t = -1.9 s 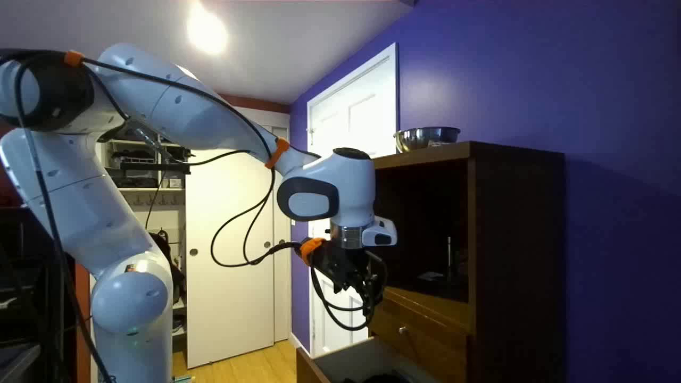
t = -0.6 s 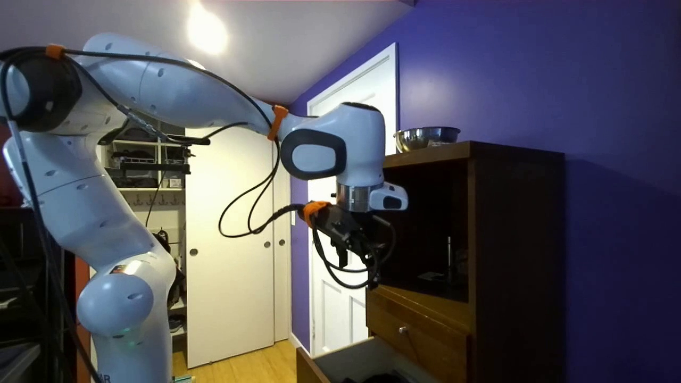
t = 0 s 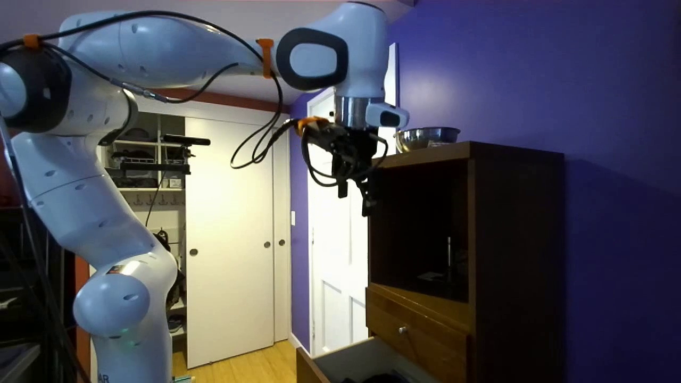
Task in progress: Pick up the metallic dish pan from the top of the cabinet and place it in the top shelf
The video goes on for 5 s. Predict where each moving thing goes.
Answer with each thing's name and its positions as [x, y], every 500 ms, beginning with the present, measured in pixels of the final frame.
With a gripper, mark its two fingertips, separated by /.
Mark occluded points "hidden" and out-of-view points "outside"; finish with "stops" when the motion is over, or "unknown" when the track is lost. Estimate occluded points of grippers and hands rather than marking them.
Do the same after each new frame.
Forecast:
gripper: [367, 216]/[345, 199] [374, 165]/[359, 151] [378, 162]/[361, 149] [367, 157]/[355, 144] [358, 136]/[359, 126] [385, 129]/[393, 117] [400, 136]/[407, 123] [400, 139]/[408, 125] [406, 141]/[413, 129] [410, 144]/[415, 136] [416, 142]/[417, 141]

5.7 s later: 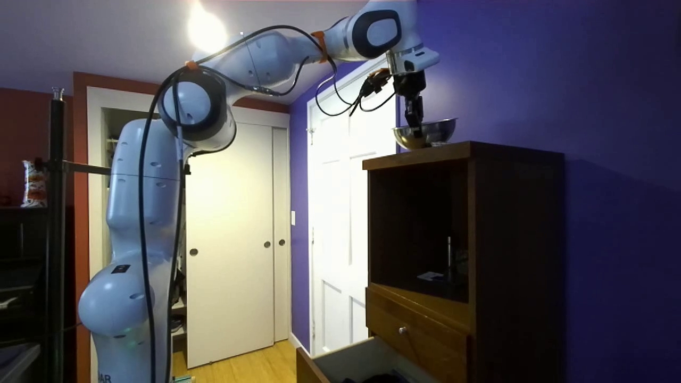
metallic dish pan: [425, 134] [396, 122] [366, 131] [348, 163] [340, 203] [347, 236] [349, 236] [373, 250] [405, 262] [424, 269] [430, 274]
gripper: [419, 138]/[420, 137] [401, 122]/[400, 121] [370, 129]/[370, 128] [347, 161]/[347, 161] [338, 206]/[338, 205] [339, 239]/[340, 238] [340, 239]/[340, 238] [363, 260]/[364, 259] [395, 273]/[395, 272] [414, 281]/[414, 279] [419, 285]/[420, 284]

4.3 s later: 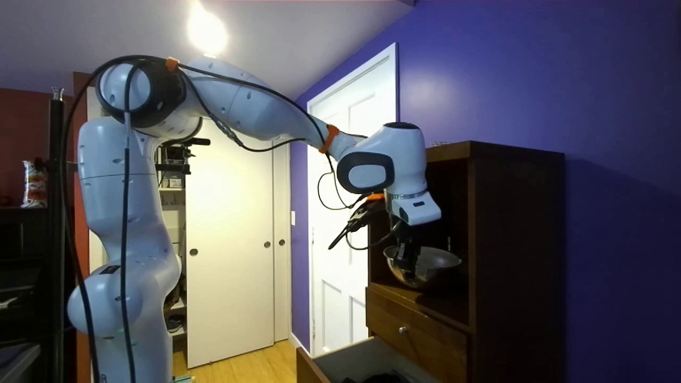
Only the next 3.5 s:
metallic dish pan: [421, 267] [429, 272] [430, 278] stops
gripper: [410, 278]/[411, 277] [418, 283]/[418, 282] [420, 290]/[421, 289] [421, 288]/[426, 278] [416, 284]/[423, 262] [410, 277]/[415, 248] [381, 250]/[379, 219] [353, 234]/[351, 205]

